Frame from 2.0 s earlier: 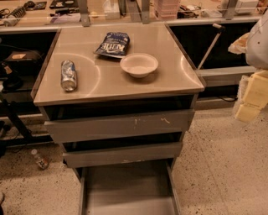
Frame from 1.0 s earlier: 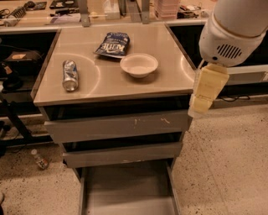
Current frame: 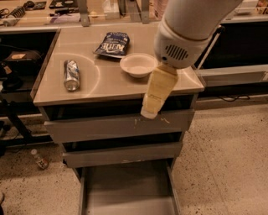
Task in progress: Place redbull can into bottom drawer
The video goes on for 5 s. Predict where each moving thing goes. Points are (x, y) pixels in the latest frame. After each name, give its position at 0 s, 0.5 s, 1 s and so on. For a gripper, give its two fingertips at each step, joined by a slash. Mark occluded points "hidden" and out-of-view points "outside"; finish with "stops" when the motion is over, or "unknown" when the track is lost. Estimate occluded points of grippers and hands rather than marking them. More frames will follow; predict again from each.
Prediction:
gripper with yellow fingers: (147, 116)/(162, 50) (126, 115)/(140, 51) (123, 115)/(139, 51) (99, 101)/(129, 52) (76, 87)/(118, 53) (71, 85)/(113, 53) (58, 81)/(103, 55) (51, 76)/(97, 51) (49, 72)/(96, 49) (47, 67)/(94, 46) (47, 68)/(94, 49)

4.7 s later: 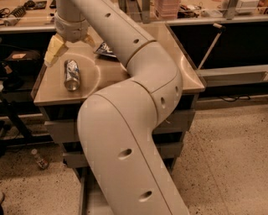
gripper with yellow fingers: (47, 66)/(94, 46) (47, 68)/(93, 51) (46, 72)/(92, 55) (46, 79)/(92, 60) (49, 90)/(94, 71) (56, 91)/(91, 72) (63, 89)/(88, 73) (69, 85)/(85, 73) (70, 84)/(85, 73) stops

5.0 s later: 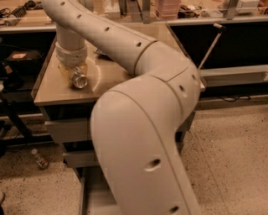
silver and blue Red Bull can: (75, 73) (76, 69) (76, 70) (77, 78) (81, 96) (82, 110) (83, 123) (86, 151) (88, 161) (95, 169) (111, 187)
gripper with yellow fingers: (71, 86)/(85, 74) (73, 82)/(88, 71) (73, 84)/(89, 72) (73, 92)/(91, 80) (75, 111)/(94, 97) (75, 125)/(95, 111) (75, 138)/(97, 125) (76, 165)/(98, 154) (79, 174)/(100, 164) (85, 181)/(106, 173) (100, 198)/(121, 194)

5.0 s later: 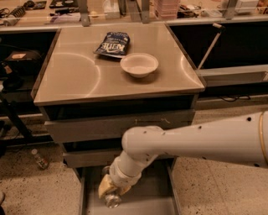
silver and blue Red Bull can: (111, 187) (119, 195) (122, 199) (123, 198) (126, 195) (125, 198) (124, 201) (121, 201) (120, 203) stops
gripper with yellow fingers: (100, 198)/(121, 194) (109, 205)/(128, 203) (112, 208)/(131, 206) (113, 206)/(132, 205) (119, 200)/(134, 201) (117, 203)/(133, 204) (115, 206)/(131, 208) (113, 203)/(129, 207) (112, 204)/(127, 208) (112, 205)/(127, 210) (112, 205)/(126, 211)

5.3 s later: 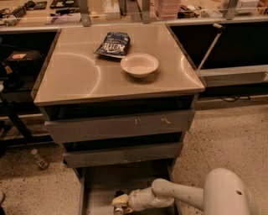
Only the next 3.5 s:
silver and blue Red Bull can: (119, 204) (120, 200) (120, 198) stops
gripper with yellow fingers: (112, 205)/(126, 211) (113, 201)/(126, 208) (113, 199)/(125, 206) (112, 197)/(124, 205) stops

